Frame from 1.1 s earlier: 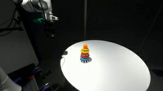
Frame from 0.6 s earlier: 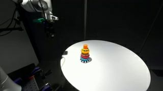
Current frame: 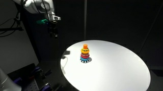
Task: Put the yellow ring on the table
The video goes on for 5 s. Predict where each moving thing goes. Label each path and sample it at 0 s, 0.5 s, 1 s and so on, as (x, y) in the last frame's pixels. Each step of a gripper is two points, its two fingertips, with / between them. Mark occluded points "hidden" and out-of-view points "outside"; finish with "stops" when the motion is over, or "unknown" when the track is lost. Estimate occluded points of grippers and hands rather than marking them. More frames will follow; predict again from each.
gripper: (56, 39)/(52, 38) (63, 39)/(59, 38) (71, 41)/(67, 39) (76, 43)/(73, 40) (77, 43)/(74, 41) (77, 44)/(74, 41) (80, 45)/(77, 42) (83, 48)/(80, 45) (85, 50)/(81, 47) (86, 51)/(83, 47) (86, 51)/(84, 48)

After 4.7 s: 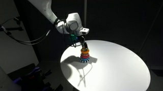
yellow ring: (85, 49) (85, 48) (86, 44) (83, 41) (79, 42) (76, 46) (73, 50) (72, 55) (73, 59) (74, 61) (74, 61)
gripper: (87, 51)/(84, 47) (87, 50)/(84, 47) (87, 47)/(85, 44) (85, 42)/(82, 40) (80, 44)/(77, 41) (74, 47)/(72, 45) (73, 53)/(71, 50) (74, 58)/(72, 55) (74, 60)/(71, 56) (74, 59)/(71, 55) (73, 56)/(69, 52)

